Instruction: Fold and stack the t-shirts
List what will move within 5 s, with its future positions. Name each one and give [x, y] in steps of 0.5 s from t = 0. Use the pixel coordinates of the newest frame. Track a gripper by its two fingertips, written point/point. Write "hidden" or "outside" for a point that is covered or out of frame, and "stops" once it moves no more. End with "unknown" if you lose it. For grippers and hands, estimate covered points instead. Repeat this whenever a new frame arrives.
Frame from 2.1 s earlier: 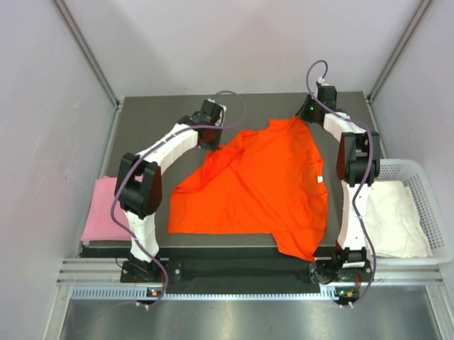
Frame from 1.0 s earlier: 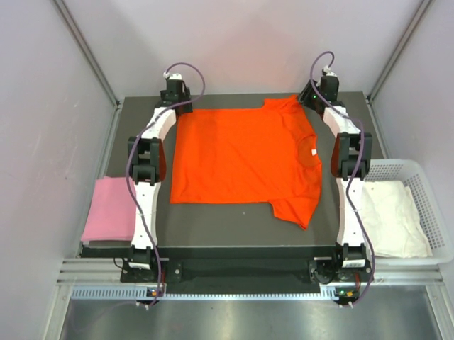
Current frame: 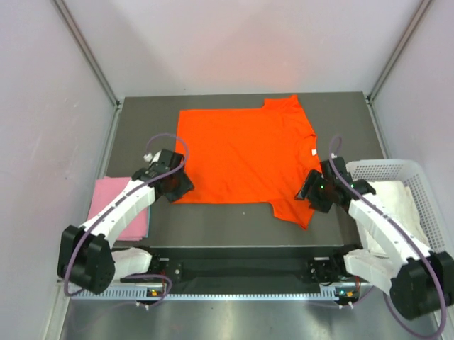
white laundry basket: [401, 210] [400, 210] [400, 210] [398, 210] [393, 207] [397, 203] stops
robot's left gripper: [181, 196]/[191, 189] [172, 202]/[176, 194] [171, 206]/[174, 200] [172, 202]/[172, 202] [172, 202]/[172, 202] [172, 202]/[172, 202] [173, 202]/[173, 202] [172, 202]/[172, 202] [172, 201]/[172, 201] [171, 202]/[171, 202] [165, 209]/[165, 209]
robot's right gripper: [296, 197]/[309, 205] [305, 213]/[316, 225] [309, 214]/[319, 228] [309, 217]/[316, 228] [309, 220]/[316, 231] [327, 210]/[336, 221] [306, 212]/[317, 224] [302, 223]/[310, 235] [302, 224]/[305, 231] [307, 225]/[307, 225] [314, 222]/[314, 222]

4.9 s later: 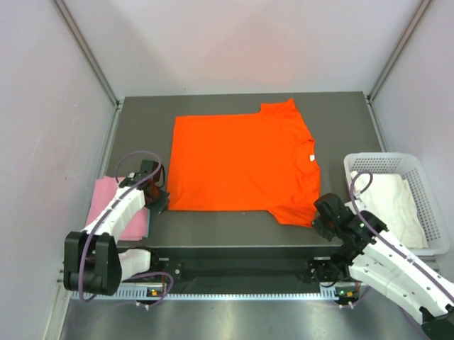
orange t-shirt: [246, 163] [243, 159] [243, 152] [243, 150] stops
robot's left gripper: [166, 208]/[166, 208] [165, 198]/[165, 198] [170, 172]/[170, 172] [171, 167]/[171, 167] [173, 164]/[173, 164] [170, 165]/[170, 165] [170, 166]/[170, 166] [171, 165]/[171, 165] [158, 158]/[168, 152] [189, 165]/[193, 163] [184, 171]/[189, 168]
robot's right gripper: [314, 224]/[314, 224] [305, 182]/[305, 182] [300, 148]/[300, 148] [299, 143]/[299, 143] [300, 139]/[300, 139] [300, 139]/[300, 139] [299, 135]/[299, 135] [300, 136]/[300, 136] [302, 132]/[308, 134] [289, 151]/[295, 153] [298, 165]/[303, 166]

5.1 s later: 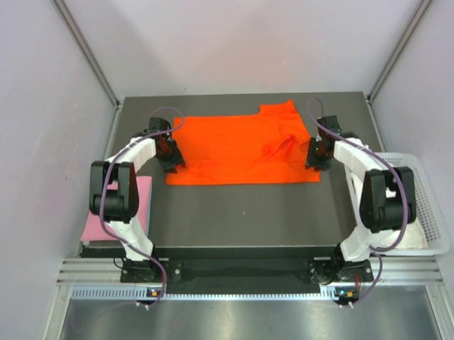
orange t-shirt: [243, 149] [243, 149] [243, 149] [244, 149] [244, 153] [243, 159] stops
robot's left gripper: [177, 171]/[185, 167] [172, 192]/[180, 182] [167, 190]/[174, 181] [170, 181]/[170, 181] [167, 190]/[167, 190] [164, 184]/[170, 178] [179, 135]/[186, 131] [171, 136]/[180, 129] [170, 136]/[179, 128] [172, 131]/[179, 125] [178, 128]/[178, 128]
robot's right gripper: [307, 168]/[315, 169] [306, 179]/[316, 188] [308, 179]/[317, 189] [311, 179]/[313, 180] [316, 188]/[316, 188] [309, 165]/[322, 172] [291, 108]/[301, 111] [290, 108]/[297, 111] [287, 112]/[290, 114] [288, 112]/[289, 113] [288, 109]/[288, 109]

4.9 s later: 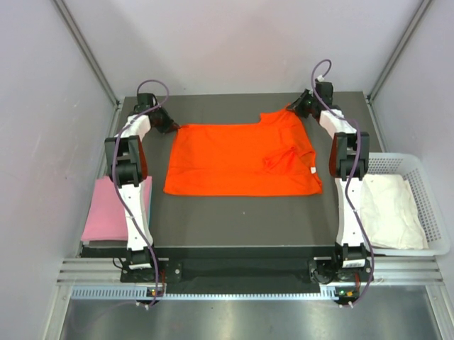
orange t-shirt: [243, 158] [245, 156] [243, 160] [245, 167] [244, 171] [243, 171] stops
robot's left gripper: [178, 128]/[178, 128] [176, 128]/[176, 128] [172, 132]/[172, 132] [170, 146]/[170, 146] [161, 156]/[168, 151] [173, 150]/[181, 144] [196, 155]/[202, 152] [191, 169]/[197, 166] [187, 169]/[193, 167] [180, 163]/[186, 160] [184, 167]/[190, 163]
robot's right gripper: [287, 109]/[287, 109] [294, 104]/[294, 104] [296, 117]/[296, 117] [299, 133]/[299, 133] [297, 150]/[301, 152] [297, 138]/[304, 141] [257, 142]/[262, 143] [265, 155]/[270, 156] [260, 158]/[265, 159] [254, 158]/[259, 159] [255, 168]/[260, 169]

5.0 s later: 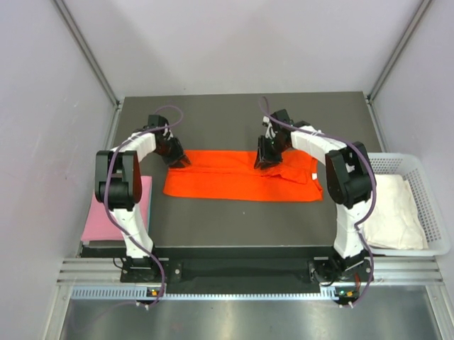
robot's left gripper: [184, 167]/[190, 163] [178, 164]/[184, 160] [196, 163]/[201, 160] [209, 166]/[215, 162] [257, 163]/[262, 161] [270, 166]/[274, 163] [272, 157]/[276, 154] [272, 175]/[277, 172] [262, 168]/[268, 167] [239, 159]/[245, 157] [202, 156]/[208, 153]
robot's right gripper: [255, 168]/[260, 169] [256, 159]/[261, 160] [270, 178]/[276, 178] [281, 170]/[287, 172] [305, 162]/[308, 163] [306, 152]/[307, 152] [312, 155]/[314, 156] [297, 157]/[300, 158] [278, 180]/[280, 181] [268, 189]/[269, 189] [289, 170]/[292, 171]

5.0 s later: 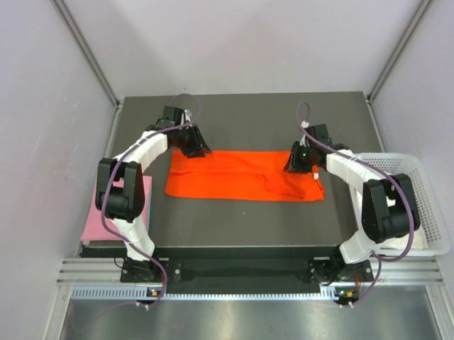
orange t-shirt: [245, 175] [245, 175] [245, 175] [245, 175] [245, 175] [245, 175] [244, 173] [242, 167] [242, 160] stops
robot's left gripper: [205, 155]/[211, 152] [189, 174]/[194, 171] [182, 174]/[188, 171] [176, 175]/[185, 171] [173, 162]/[184, 156] [178, 185]/[188, 180] [180, 186]/[191, 181] [184, 181]/[195, 176] [188, 180]/[204, 177] [186, 190]/[202, 186] [180, 185]/[194, 179]
robot's right gripper: [285, 170]/[289, 171] [295, 176]/[299, 177] [300, 174]/[303, 175] [302, 173]/[308, 175] [307, 192]/[317, 197] [308, 197]/[317, 204] [312, 192]/[313, 193] [311, 157]/[312, 158] [295, 115]/[300, 117] [299, 125]/[308, 128] [241, 194]/[249, 198]

